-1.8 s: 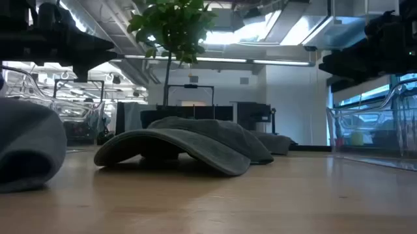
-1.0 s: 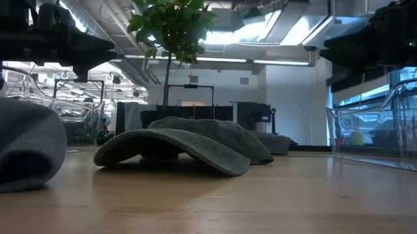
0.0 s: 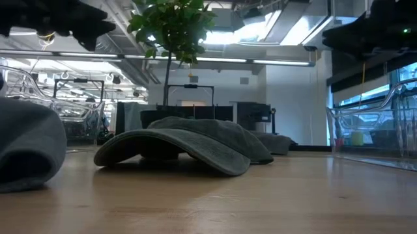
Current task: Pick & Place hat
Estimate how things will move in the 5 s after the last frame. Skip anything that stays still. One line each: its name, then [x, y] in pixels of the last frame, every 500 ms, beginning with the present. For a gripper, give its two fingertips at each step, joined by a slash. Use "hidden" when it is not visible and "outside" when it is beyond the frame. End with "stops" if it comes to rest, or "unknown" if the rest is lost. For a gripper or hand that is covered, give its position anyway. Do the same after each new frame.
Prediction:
gray baseball cap: [16, 143] [16, 143] [16, 143] [16, 143] [16, 143] [15, 144] [14, 145] [14, 145] [25, 130] [83, 81] [124, 45]
faded green baseball cap: [186, 145] [186, 145] [186, 145] [186, 145] [186, 145] [186, 145] [186, 145] [186, 145] [186, 145] [191, 144] [195, 144]
robot's left gripper: [117, 29]/[109, 19] [137, 30]/[125, 15] [132, 23]/[116, 1] [147, 33]/[122, 4] [97, 72]/[66, 40] [53, 113]/[9, 96] [21, 152]/outside [6, 150]/outside [11, 101]/[11, 101] outside outside
robot's right gripper: [322, 36]/[323, 43] [322, 40]/[323, 47] [321, 55]/[322, 62] stops

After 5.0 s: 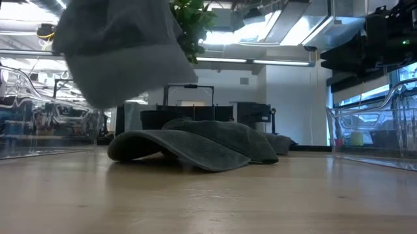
gray baseball cap: [124, 45] [115, 47] [112, 35] [92, 45] [81, 63] [75, 80] [76, 86] [81, 82] [84, 79] [83, 75] [78, 80]
robot's left gripper: outside outside outside [86, 2]/[86, 2] [77, 26]/[77, 26] [83, 53]/[83, 53] [90, 64]/[90, 64] [89, 56]/[89, 56] [86, 47]/[86, 47] stops
robot's right gripper: [321, 57]/[322, 64] [321, 58]/[322, 65] [321, 58]/[322, 65] [321, 59]/[322, 66] [321, 64]/[322, 70] [321, 64]/[323, 70] [321, 66]/[323, 72] stops

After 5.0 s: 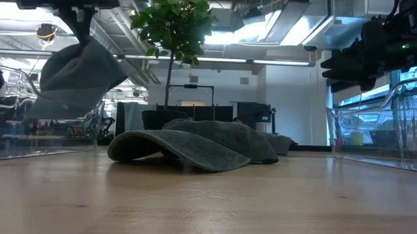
gray baseball cap: [78, 80] [74, 83] [74, 83] [64, 100] stops
robot's left gripper: [86, 45]/[85, 45] [83, 47]/[82, 47] [84, 49]/[83, 49] [87, 48]/[83, 49] [99, 30]/[94, 29] outside [135, 2]/outside [138, 9]/[134, 3] stops
robot's right gripper: [321, 66]/[323, 74] [321, 66]/[323, 75] [321, 66]/[323, 75] [322, 68]/[323, 76] [322, 67]/[323, 76] [322, 67]/[323, 76] [322, 67]/[323, 75] [316, 52]/[317, 58] [308, 46]/[314, 54] [287, 64]/[296, 69] [289, 94]/[299, 98]

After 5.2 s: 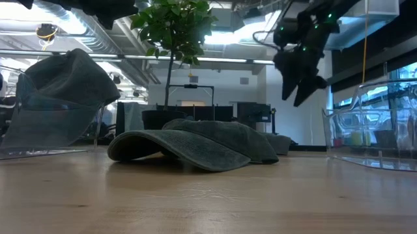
gray baseball cap: [259, 143] [259, 143] [259, 143] [259, 142] [258, 135] [253, 109] [242, 80] [230, 51] [220, 39] [210, 33] [202, 27]
robot's left gripper: [138, 10]/[134, 4] [137, 13]/[134, 6] [136, 17]/[133, 10] [136, 17]/[133, 10] [136, 16]/[133, 9] [147, 15]/[145, 5] [170, 15]/[168, 6] [180, 16]/outside [194, 12]/outside [195, 11]/outside [194, 8]/outside
robot's right gripper: [283, 100]/[294, 107] [275, 121]/[286, 127] [272, 139]/[284, 141] [276, 143]/[280, 143] [279, 126]/[279, 126] [276, 65]/[276, 64] [271, 25]/[271, 25] [257, 7]/[258, 6] outside outside outside

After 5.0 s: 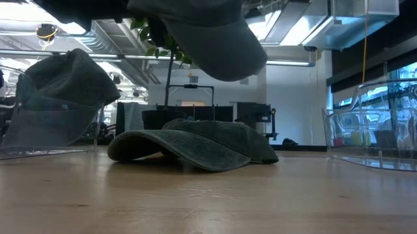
gray baseball cap: [202, 27] [195, 28] [192, 29] [177, 33] [127, 29] [77, 37] [54, 73] [52, 93] [55, 96] stops
robot's left gripper: [194, 8]/outside [193, 3]/outside outside outside outside outside [76, 34]/[75, 32] [82, 59]/[79, 59] [89, 58]/[84, 60] [107, 45]/[103, 42] [165, 9]/outside
robot's right gripper: outside outside outside outside [258, 8]/[259, 8] [273, 21]/[275, 23] [273, 22]/[275, 24] [272, 21]/[274, 22] [273, 20]/[273, 23] [265, 29]/[270, 35] [262, 52]/[267, 57]

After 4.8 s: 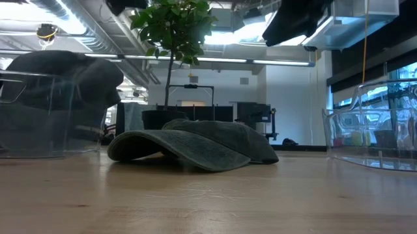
robot's left gripper: [147, 7]/outside [173, 22]/[168, 7] [139, 96]/[130, 87] [78, 120]/[65, 111] [140, 57]/[130, 47] outside stops
robot's right gripper: [264, 38]/[267, 45] [271, 60]/[274, 67] [278, 58]/[278, 67] [277, 58]/[277, 67] [277, 41]/[271, 49] [359, 26]/[333, 44] outside outside outside outside outside

